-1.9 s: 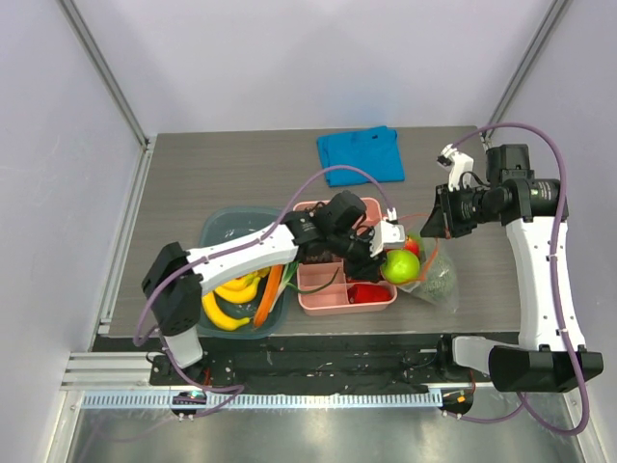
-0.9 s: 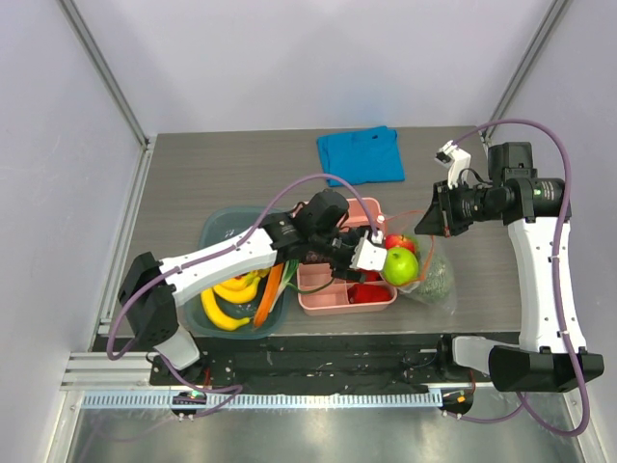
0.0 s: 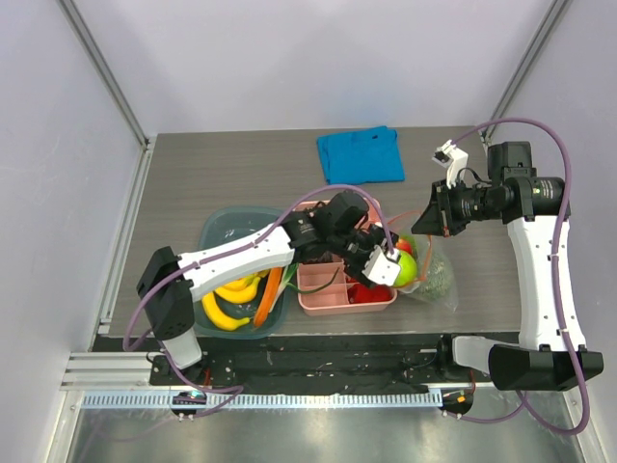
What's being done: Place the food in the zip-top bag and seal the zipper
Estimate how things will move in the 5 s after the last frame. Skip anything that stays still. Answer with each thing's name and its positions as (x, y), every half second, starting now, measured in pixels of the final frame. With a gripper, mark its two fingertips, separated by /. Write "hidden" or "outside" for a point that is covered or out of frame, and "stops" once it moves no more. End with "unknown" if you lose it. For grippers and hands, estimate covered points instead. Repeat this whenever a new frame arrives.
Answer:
clear zip-top bag with orange zipper: (421, 260) (422, 260) (422, 259) (421, 258) (422, 258) (422, 258) (423, 258) (424, 258) (430, 262) (439, 268) (438, 268)
green apple: (400, 269) (402, 271) (402, 269) (404, 267) (405, 269) (407, 271) (408, 271) (413, 272) (421, 278) (430, 285) (430, 287)
red apple: (397, 251) (395, 251) (393, 250) (392, 249) (394, 250) (394, 250) (394, 250) (397, 251) (405, 253) (416, 255) (415, 257)
netted green melon: (433, 277) (433, 276) (433, 274) (433, 274) (434, 273) (434, 273) (434, 273) (433, 272) (437, 269) (443, 266) (442, 265)
robot's left gripper: (394, 250)/(381, 277) (393, 259)/(380, 278) (375, 270)/(369, 278) (372, 274)/(372, 274) (378, 263)/(378, 264) (379, 262)/(367, 277) (384, 270)/(371, 283) (381, 278)/(381, 278) (398, 237)/(398, 237) (410, 274)/(391, 304) (384, 252)/(382, 283)
robot's right gripper: (413, 229)/(413, 229) (413, 230)/(413, 230) (412, 229)/(412, 229) (412, 229)/(412, 229) (414, 230)/(414, 230) (414, 230)/(414, 230) (414, 230)/(414, 230) (414, 232)/(414, 232) (435, 229)/(435, 229) (439, 241)/(439, 241) (440, 237)/(440, 237)

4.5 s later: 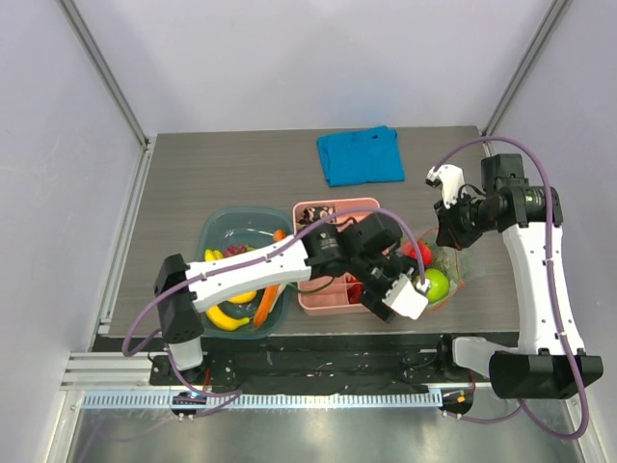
green apple: (431, 286) (430, 287) (430, 289) (429, 291) (429, 297) (429, 302) (430, 301) (430, 301) (430, 301) (428, 299) (425, 297)
red apple: (416, 256) (415, 258) (413, 259) (411, 261) (412, 267) stops
bunch of red grapes: (234, 262) (234, 262) (234, 262) (234, 262) (234, 262) (234, 262) (234, 262) (236, 261) (242, 236) (303, 223) (371, 236)
robot's left gripper: (413, 280)/(393, 309) (385, 249)/(383, 280) (389, 234)/(389, 262) (389, 238)/(388, 267) (282, 209)/(293, 235) (232, 235)/(242, 258) (224, 249)/(247, 257) (228, 258)/(241, 259) (234, 226)/(235, 226) (289, 213)/(290, 214) (397, 236)/(398, 237)
robot's right gripper: (439, 241)/(439, 241) (441, 234)/(441, 234) (444, 228)/(444, 228) (443, 229)/(443, 229) (439, 245)/(439, 245) (439, 246)/(439, 246) (438, 246)/(438, 246) (437, 246)/(437, 246) (437, 246)/(437, 246) (433, 246)/(433, 246) (425, 242)/(425, 242)

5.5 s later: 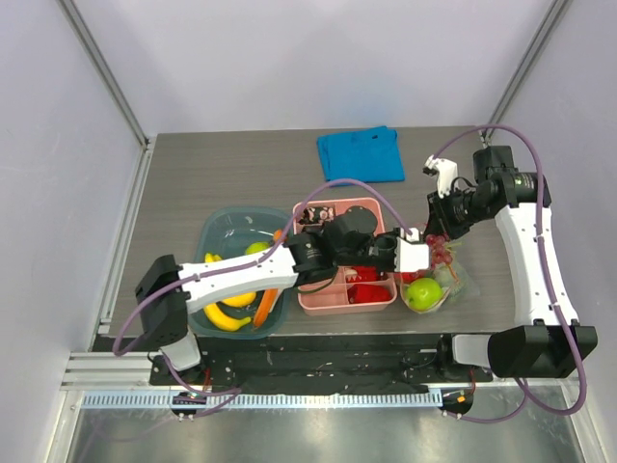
clear zip-top bag with orange zipper: (437, 272) (435, 271) (432, 264) (432, 263) (432, 262) (433, 262) (431, 265) (426, 263) (419, 252) (422, 248) (427, 243)
green apple: (423, 294) (419, 289) (412, 280) (413, 281) (419, 281) (425, 282) (425, 284) (418, 277) (407, 260) (409, 257) (418, 251)
red apple: (411, 269) (409, 267) hidden hidden hidden (407, 246) (409, 250) (408, 245) (404, 233) stops
bunch of red grapes: (438, 253) (437, 260) hidden (431, 269) (430, 267) (430, 265) (434, 268) (434, 265) (427, 253) (429, 249) (431, 237)
netted green melon: (443, 276) (442, 275) hidden (440, 260) (438, 255) (436, 249) (437, 255) (432, 265) (423, 271) (426, 270) (430, 267)
robot's left gripper: (420, 255)/(420, 255) (414, 258)/(414, 258) (411, 268)/(411, 268) (395, 245)/(389, 279) (379, 235)/(376, 263) (405, 242)/(403, 257) (405, 254)/(405, 255) (412, 236)/(412, 236) (406, 217)/(406, 217) (402, 211)/(402, 211) (398, 209)/(398, 209)
robot's right gripper: (425, 238)/(425, 238) (432, 235)/(432, 235) (434, 230)/(434, 230) (433, 228)/(433, 228) (437, 224)/(437, 224) (436, 223)/(436, 223) (436, 225)/(436, 225) (431, 267)/(445, 248) (444, 245)/(464, 221) (447, 261)/(447, 261) (470, 233)/(470, 233)

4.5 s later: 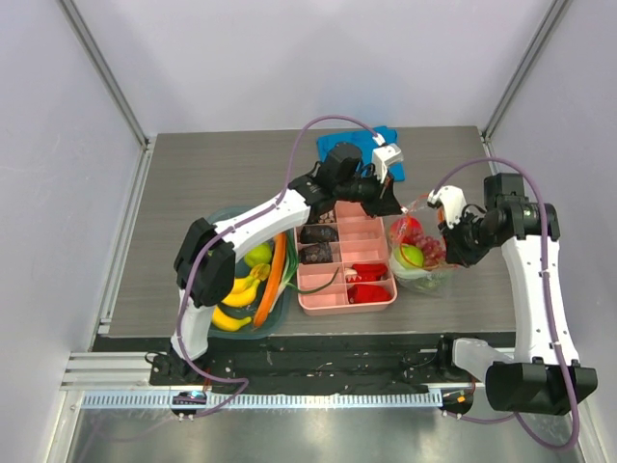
green apple: (410, 257) (419, 250) (417, 261) (409, 259) (410, 258) (411, 258) (413, 261) (417, 264) stops
bunch of red grapes: (429, 249) (431, 235) (429, 245) (425, 243) (425, 241) (426, 241) (427, 243) (429, 245) stops
robot's left gripper: (402, 210)/(402, 211) (398, 208)/(398, 208) (397, 213)/(397, 213) (398, 203)/(398, 203) (399, 202)/(399, 202) (400, 199)/(400, 199) (395, 188)/(395, 188) (384, 195)/(384, 215) (404, 206)/(400, 224) (404, 219)/(403, 224) (402, 219)/(402, 219)
robot's right gripper: (449, 259)/(449, 259) (469, 241)/(469, 241) (447, 250)/(469, 227) (413, 211)/(428, 191) (392, 202)/(403, 188) (401, 200)/(403, 197) (406, 215)/(408, 213) (400, 208)/(402, 206) (399, 213)/(400, 210) stops

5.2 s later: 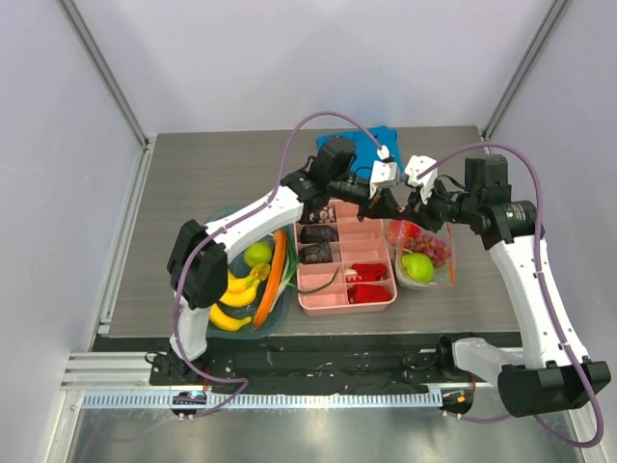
clear zip-top bag with orange zipper: (420, 250) (419, 249) (417, 243) (415, 235) stops
green apple: (416, 267) (415, 265) (410, 259) (407, 250) stops
red apple: (403, 232) (403, 231) (401, 223) (399, 212) stops
bunch of red grapes: (430, 248) (429, 248) (425, 241) (421, 232) stops
netted green melon: (419, 267) (418, 267) (416, 261) (415, 249) stops
robot's left gripper: (402, 216)/(402, 216) (404, 214)/(404, 214) (399, 203)/(399, 203) (398, 198)/(398, 198) stops
robot's right gripper: (403, 213)/(404, 211) (408, 214)/(409, 211) (412, 212)/(418, 204) (408, 206)/(420, 189) (401, 203)/(413, 185) (400, 193)/(409, 177) (394, 198)/(402, 180) (396, 191)/(397, 189) (398, 191)/(399, 189) (399, 192)/(399, 190) (401, 195)/(402, 193)

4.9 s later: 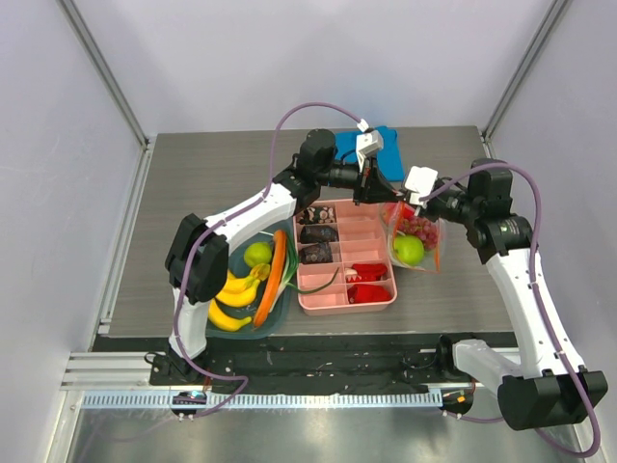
clear zip-top bag with orange zipper: (414, 232) (414, 233) (411, 220) (403, 204) (353, 175) (242, 168) (247, 210) (236, 219) (240, 222) (242, 227) (252, 230)
green apple: (408, 249) (409, 251) (406, 239) (403, 222) (361, 193) (269, 174) (275, 208) (268, 215) (270, 210) (272, 212) (283, 225)
red apple: (398, 210) (399, 212) (394, 201) (385, 188) (331, 164) (221, 171) (227, 217) (218, 222) (224, 228) (226, 234) (232, 235)
bunch of red grapes: (420, 230) (420, 231) (416, 218) (409, 203) (363, 174) (247, 157) (249, 198) (239, 203) (240, 206) (241, 211) (252, 222)
netted green melon: (414, 247) (414, 248) (410, 237) (399, 223) (345, 200) (242, 193) (258, 235) (246, 240) (252, 243) (254, 247) (260, 246)
robot's left gripper: (398, 196)/(398, 196) (399, 197)/(399, 197) (391, 181)/(391, 181) (395, 168)/(395, 168) (335, 120)/(335, 120) (237, 139)/(237, 139) (228, 176)/(228, 176) (230, 181)/(230, 181) (230, 183)/(230, 183) (234, 190)/(234, 190) (240, 203)/(240, 203)
robot's right gripper: (400, 194)/(401, 192) (403, 196)/(404, 194) (402, 205)/(414, 184) (412, 195)/(412, 195) (392, 170)/(412, 145) (322, 176)/(337, 142) (253, 194)/(260, 152) (239, 182)/(241, 160) (242, 196)/(246, 157) (239, 199)/(241, 158) (243, 213)/(238, 173)

